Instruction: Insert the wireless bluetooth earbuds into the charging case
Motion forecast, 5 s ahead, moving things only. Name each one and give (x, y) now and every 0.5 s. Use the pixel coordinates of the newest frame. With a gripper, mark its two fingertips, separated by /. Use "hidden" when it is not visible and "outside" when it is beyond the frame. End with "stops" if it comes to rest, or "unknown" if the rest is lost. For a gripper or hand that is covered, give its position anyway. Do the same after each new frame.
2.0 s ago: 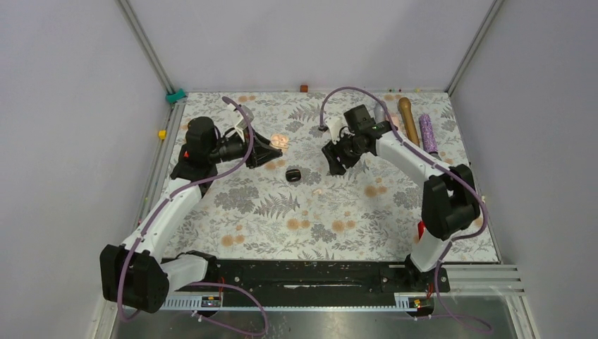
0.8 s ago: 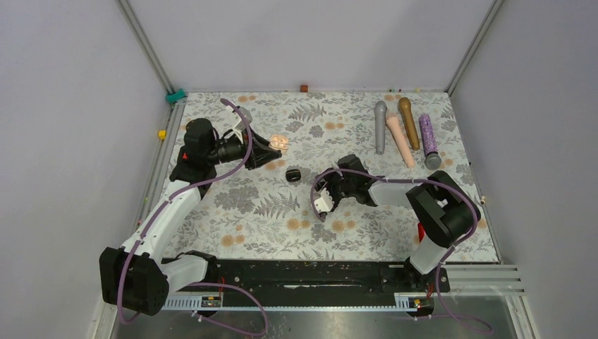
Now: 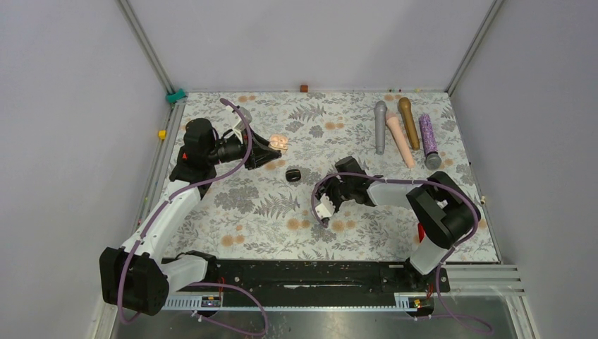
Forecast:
peach earbud charging case: (278, 142) (278, 142) (279, 143) (280, 146) (283, 151) (287, 158) (289, 161) (283, 157) stops
robot's left gripper: (279, 148)/(281, 152) (279, 148)/(281, 153) (279, 149)/(281, 153) (279, 151)/(282, 156) (293, 169)/(294, 174) (294, 173)/(295, 178) (288, 167)/(290, 172) (283, 162)/(285, 167) stops
robot's right gripper: (322, 194)/(316, 186) (319, 192)/(316, 188) (319, 190)/(318, 188) (320, 188)/(320, 186) (340, 198)/(340, 197) (349, 211)/(348, 205) (342, 230)/(340, 223) (342, 241)/(340, 229) (341, 234)/(340, 219) (352, 202)/(351, 177) (353, 167)/(365, 141)

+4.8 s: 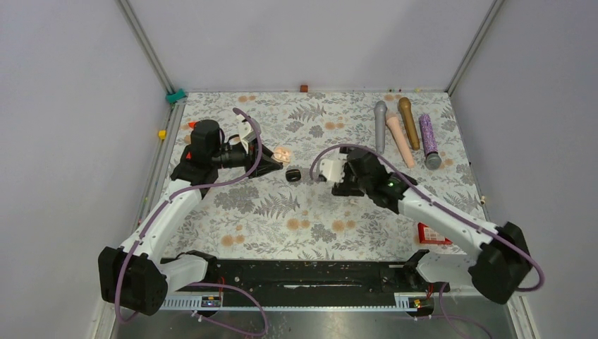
peach earbud charging case: (282, 155) (278, 152) (278, 152) (278, 152) (278, 152) (278, 152) (278, 152) (278, 152) (280, 153) (292, 161) (305, 175)
small pale wireless earbud: hidden hidden hidden hidden hidden hidden hidden hidden hidden (335, 179) (323, 172)
robot's left gripper: (281, 159)/(283, 165) (279, 157)/(280, 162) (279, 157)/(280, 162) (278, 156)/(280, 161) (278, 156)/(280, 161) (278, 156)/(280, 162) (278, 156)/(280, 161) (278, 156)/(280, 161) (278, 156)/(280, 161) (293, 167)/(293, 172) (306, 182)/(306, 187)
robot's right gripper: (352, 180)/(358, 153) (358, 200)/(363, 174) (359, 201)/(362, 176) (358, 194)/(361, 169) (359, 203)/(357, 178) (354, 207)/(347, 188) (353, 204)/(346, 191) (352, 202)/(349, 197) (348, 198)/(347, 193) (337, 184)/(336, 179) (323, 170)/(321, 166)

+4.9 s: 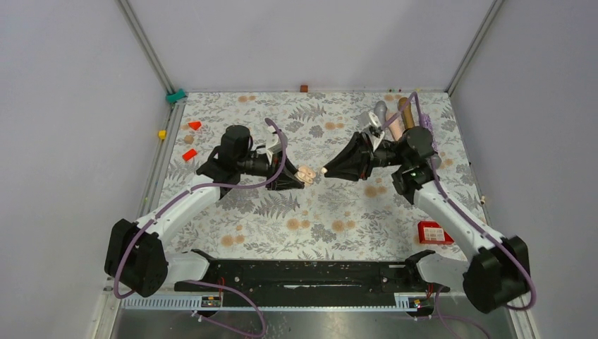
peach earbud charging case: (305, 174) (306, 177) (307, 181) (307, 187) (307, 192) stops
small pale wireless earbud: (323, 170) (322, 179) (321, 188) (320, 192) (318, 196) (316, 198) (314, 200) stops
robot's left gripper: (304, 179)/(305, 185) (306, 184)/(306, 189) (307, 186)/(306, 191) (306, 192)/(304, 198) (307, 197)/(305, 202) stops
robot's right gripper: (324, 173)/(323, 169) (326, 182)/(324, 178) (321, 193)/(320, 189) (321, 196)/(320, 191) (319, 200)/(318, 195) (317, 202)/(316, 197) (315, 204)/(313, 199) (315, 207)/(313, 198) (315, 204)/(313, 193) (316, 203)/(314, 193) (315, 197)/(314, 191)

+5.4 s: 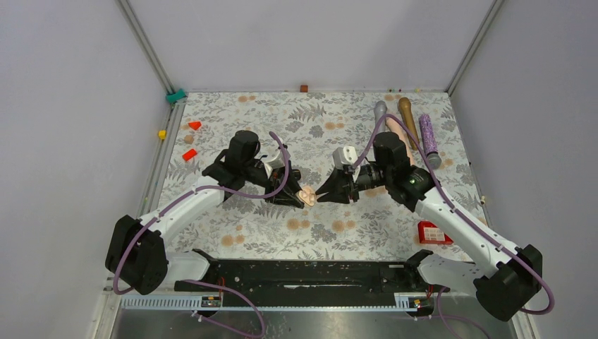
peach earbud charging case: (306, 195) (306, 195) (306, 195) (306, 195) (307, 194) (307, 194) (307, 194) (307, 195) (328, 187) (340, 181) (341, 173)
robot's left gripper: (307, 200)/(305, 205) (308, 199)/(305, 205) (308, 199)/(305, 204) (308, 199)/(305, 204) (308, 199)/(305, 204) (307, 198)/(305, 204) (307, 198)/(305, 204) (309, 196)/(307, 202) (333, 180)/(334, 184) (337, 184)/(340, 185) (334, 169)/(349, 174)
robot's right gripper: (317, 200)/(315, 193) (319, 205)/(317, 194) (316, 204)/(314, 192) (314, 208)/(311, 195) (322, 205)/(320, 172) (316, 176)/(329, 151) (311, 177)/(323, 153) (322, 191)/(325, 160) (368, 134)/(395, 123) (374, 129)/(402, 121) (375, 129)/(404, 121)

